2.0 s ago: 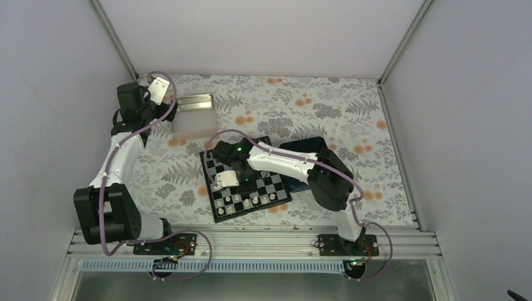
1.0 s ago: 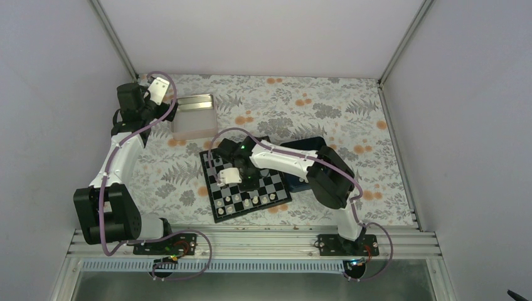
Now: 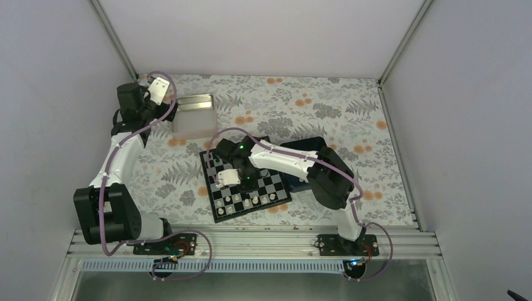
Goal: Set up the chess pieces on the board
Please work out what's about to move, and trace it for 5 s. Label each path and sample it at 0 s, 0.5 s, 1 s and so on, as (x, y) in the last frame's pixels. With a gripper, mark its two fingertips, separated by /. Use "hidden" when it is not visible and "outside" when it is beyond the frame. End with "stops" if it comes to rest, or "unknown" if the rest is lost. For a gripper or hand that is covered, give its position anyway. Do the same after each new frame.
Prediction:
robot's right gripper: (246, 190)/(246, 189) (243, 194)/(243, 192) (245, 196)/(244, 191) (256, 172)/(257, 165) (292, 161)/(295, 154) (292, 168)/(294, 160) (292, 168)/(294, 160) (290, 170)/(292, 163) (292, 165)/(292, 163) (278, 159)/(279, 157) (259, 185)/(259, 182)

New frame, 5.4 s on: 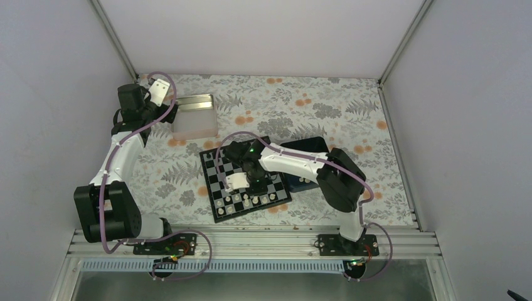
robot's right gripper: (253, 194)/(253, 191) (253, 194)/(252, 190) (264, 178)/(264, 171) (297, 168)/(298, 161) (297, 170)/(298, 163) (298, 172)/(300, 165) (299, 169)/(299, 168) (282, 158)/(282, 156) (264, 182)/(263, 180) (263, 189)/(262, 186) (262, 192)/(262, 186)

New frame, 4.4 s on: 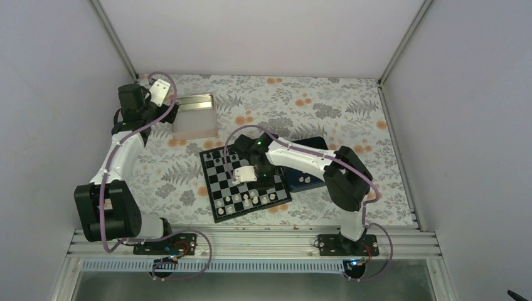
robot's right gripper: (262, 188)/(262, 185) (263, 191)/(262, 187) (271, 181)/(271, 172) (302, 167)/(305, 159) (303, 170)/(307, 162) (305, 171)/(307, 165) (306, 168)/(307, 166) (285, 166)/(285, 164) (274, 180)/(274, 177) (270, 186)/(270, 183) (270, 190)/(270, 186)

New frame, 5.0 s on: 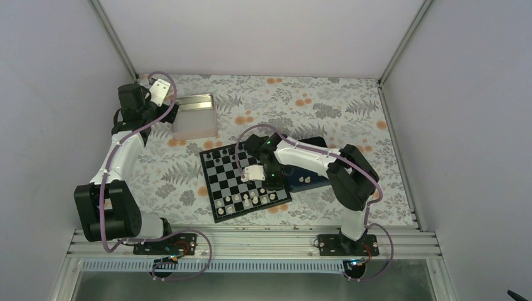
robot's right gripper: (270, 190)/(270, 185) (275, 183)/(275, 174) (309, 167)/(313, 159) (318, 172)/(323, 163) (321, 177)/(326, 168) (321, 172)/(322, 170) (311, 161)/(312, 159) (287, 182)/(288, 180) (282, 192)/(282, 189) stops

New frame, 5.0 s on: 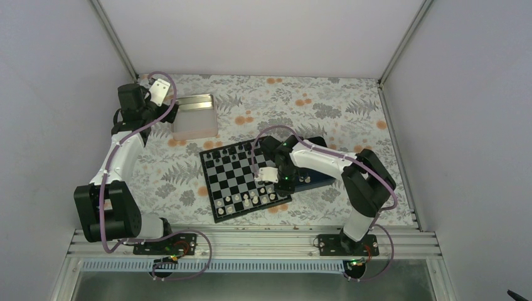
white chess bishop: (308, 180) (308, 180) (308, 180) (308, 180) (308, 180) (307, 179) (306, 161) hidden hidden hidden (239, 206)
robot's right gripper: (282, 196)/(283, 190) (295, 171)/(298, 161) (308, 172)/(312, 162) (310, 179)/(314, 171) (309, 180)/(312, 173) (310, 179)/(311, 177) (308, 160)/(309, 158) (281, 161)/(281, 159) (243, 190)/(242, 187) (240, 202)/(239, 199) (239, 205)/(238, 201)

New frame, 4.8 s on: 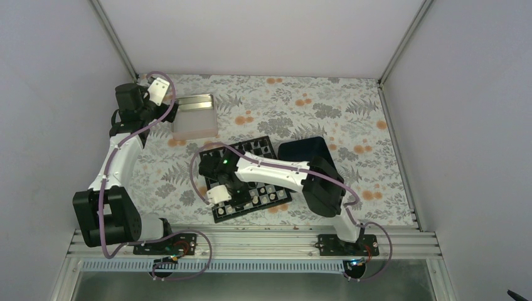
white chess pawn: hidden hidden (301, 179) (301, 179) (302, 177) (310, 165) (321, 147) (324, 138) (321, 139) (319, 140) hidden
dark blue tray: (308, 165) (308, 165) (308, 165) (308, 165) (308, 163) (316, 151) (318, 136) (315, 129) (311, 130) (309, 134) (308, 138)
robot's right gripper: (240, 204)/(239, 201) (239, 205)/(238, 201) (242, 201)/(240, 194) (298, 156)/(302, 146) (321, 159)/(323, 157) (325, 141)/(326, 140) (325, 109)/(326, 108) (293, 119)/(294, 118) (294, 132)/(295, 131) (305, 150)/(305, 149) (324, 163)/(325, 162)

